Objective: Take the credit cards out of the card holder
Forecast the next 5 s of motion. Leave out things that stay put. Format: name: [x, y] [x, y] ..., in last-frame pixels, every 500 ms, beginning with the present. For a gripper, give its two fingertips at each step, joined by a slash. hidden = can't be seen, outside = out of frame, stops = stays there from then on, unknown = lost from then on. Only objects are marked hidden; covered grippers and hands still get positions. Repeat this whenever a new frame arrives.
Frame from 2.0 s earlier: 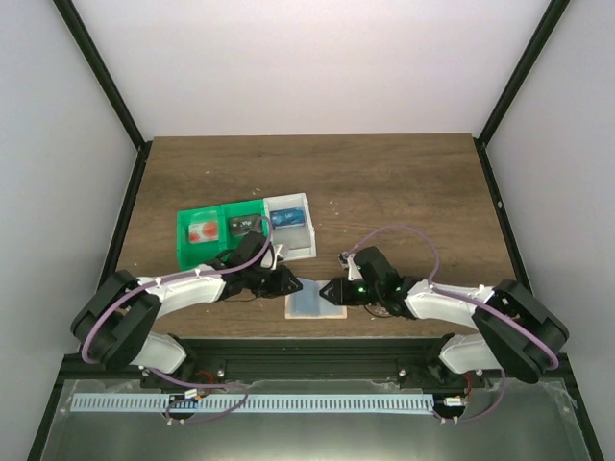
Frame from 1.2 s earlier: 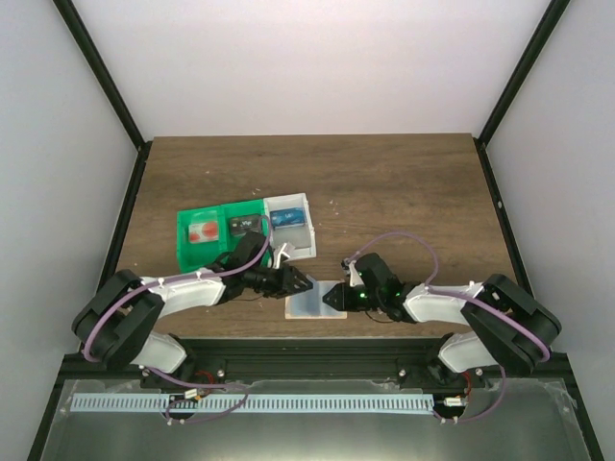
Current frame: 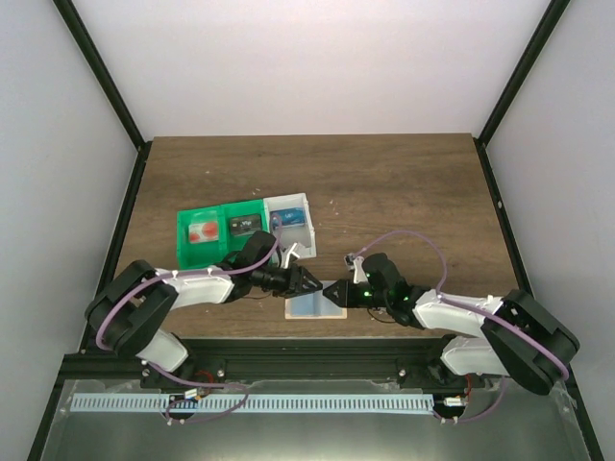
robot's left gripper: [316, 289]/[322, 287] [293, 283]/[305, 280] [287, 289]/[298, 285] [290, 288]/[300, 284] [292, 295]/[303, 290] [294, 295]/[305, 290] [300, 291]/[311, 287] [308, 289]/[318, 284] [316, 288]/[326, 284] [317, 288]/[327, 284] [310, 288]/[321, 284]
robot's right gripper: [324, 292]/[328, 292] [317, 292]/[323, 292] [307, 295]/[315, 295] [312, 297]/[314, 297] [313, 297]/[314, 297] [313, 297]/[315, 297] [312, 297]/[316, 297] [312, 294]/[317, 294] [326, 287]/[333, 287] [330, 288]/[337, 288] [329, 293]/[336, 293]

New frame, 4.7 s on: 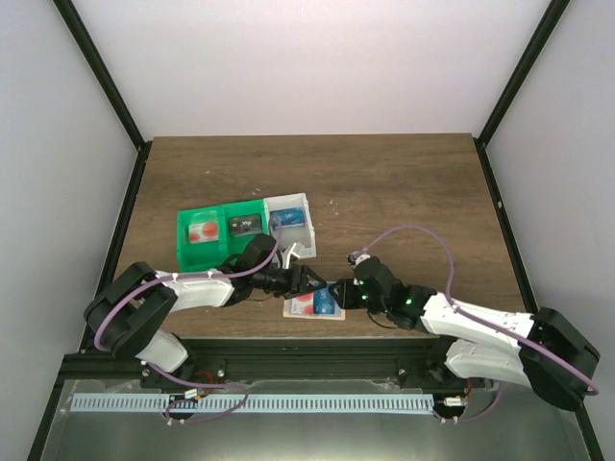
blue credit card: [324, 299] [323, 299] [322, 299] [320, 299] [321, 298] [318, 297] [313, 295] [309, 293] [304, 292] [301, 290] [299, 282]
robot's left gripper: [315, 288]/[325, 284] [309, 287]/[319, 283] [309, 294]/[317, 290] [311, 294]/[317, 292] [314, 293]/[314, 293] [310, 292]/[310, 292] [307, 291]/[307, 291] [302, 288]/[302, 288] [298, 289]/[298, 289] [295, 285]/[295, 285] [293, 277]/[293, 277]

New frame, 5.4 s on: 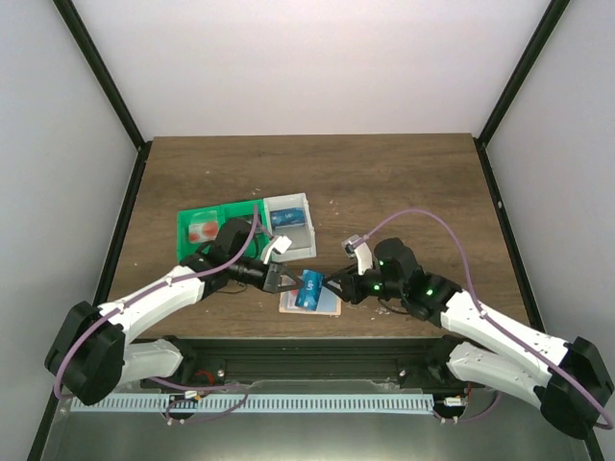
blue credit card: [309, 290] [311, 297] [311, 296] [310, 292] [306, 273] [304, 235] [297, 213] [286, 212] stops
robot's left gripper: [303, 285]/[303, 285] [304, 291]/[304, 291] [305, 290]/[305, 290] [301, 278]/[306, 282] [260, 232]/[287, 241] [244, 226]/[275, 234] stops
robot's right gripper: [323, 281]/[331, 277] [316, 282]/[324, 274] [320, 285]/[323, 281] [320, 285]/[320, 285] [316, 265]/[317, 265] [316, 227]/[316, 227] [305, 205]/[306, 205] [294, 209]/[294, 209] [292, 208]/[292, 208] [289, 207]/[293, 208] [287, 207]/[293, 208]

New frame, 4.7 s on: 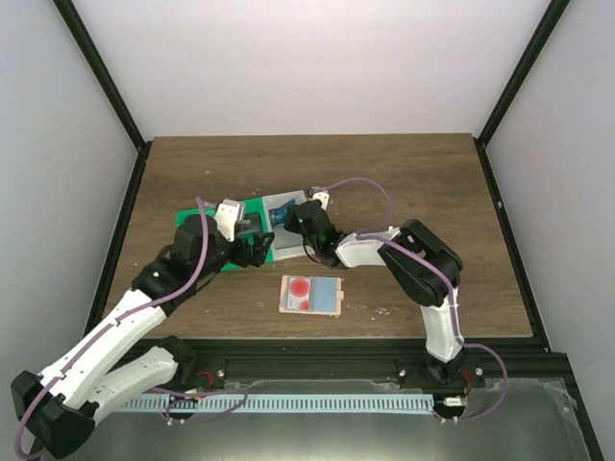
robot's left gripper: [241, 226]/[273, 235] [240, 226]/[273, 235] [239, 226]/[272, 236] [240, 228]/[273, 237] [262, 244]/[287, 251] [279, 265]/[295, 269] [287, 279]/[303, 284] [283, 275]/[299, 279] [281, 276]/[296, 279] [281, 280]/[295, 281] [285, 286]/[296, 287]
robot's right gripper: [289, 207]/[294, 209] [284, 202]/[291, 204] [285, 203]/[294, 205] [295, 188]/[311, 193] [306, 212]/[322, 213] [314, 279]/[329, 280] [318, 292]/[335, 293] [324, 290]/[339, 291] [328, 295]/[342, 296] [332, 295]/[338, 296] [342, 287]/[342, 287]

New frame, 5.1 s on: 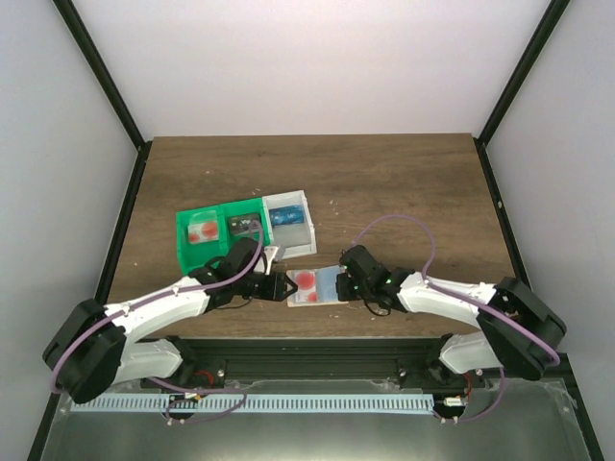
robot's right gripper: [338, 285]/[342, 285] [326, 283]/[335, 283] [315, 271]/[324, 272] [309, 274]/[315, 274] [311, 278]/[317, 278] [311, 281]/[313, 282] [313, 281]/[314, 281] [318, 284]/[319, 284] stops

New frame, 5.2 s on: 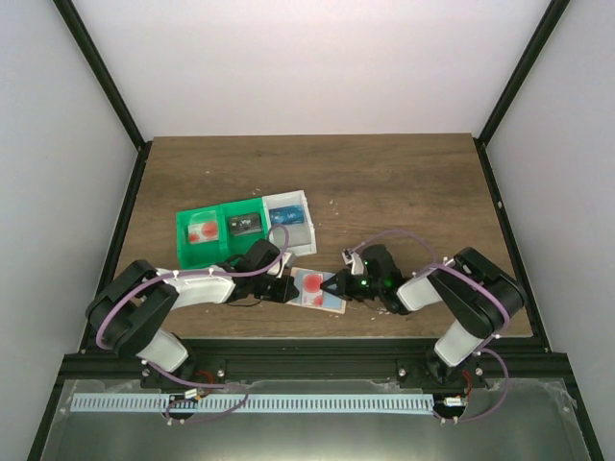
white credit card with red circles: [312, 290] [319, 288] [323, 288] [331, 283] [338, 270] [336, 257] [334, 257] [326, 262] [320, 269] [320, 275] [320, 279]
robot's left gripper: [298, 294]/[298, 294] [298, 294]/[298, 294] [298, 294]/[298, 294] [298, 294]/[298, 294] [296, 288]/[301, 288] [314, 269]/[323, 268] [324, 268]/[326, 267] [320, 272]/[320, 272] [310, 278]/[310, 278] [307, 285]/[307, 285] [308, 288]/[308, 288]
robot's right gripper: [322, 286]/[322, 286] [327, 285]/[327, 285] [332, 285]/[332, 285] [339, 283]/[339, 283] [348, 267]/[348, 267] [347, 259]/[347, 259] [343, 258]/[343, 258] [344, 264]/[347, 265] [342, 243]/[353, 238] [332, 257]/[341, 250] [329, 263]/[337, 258]

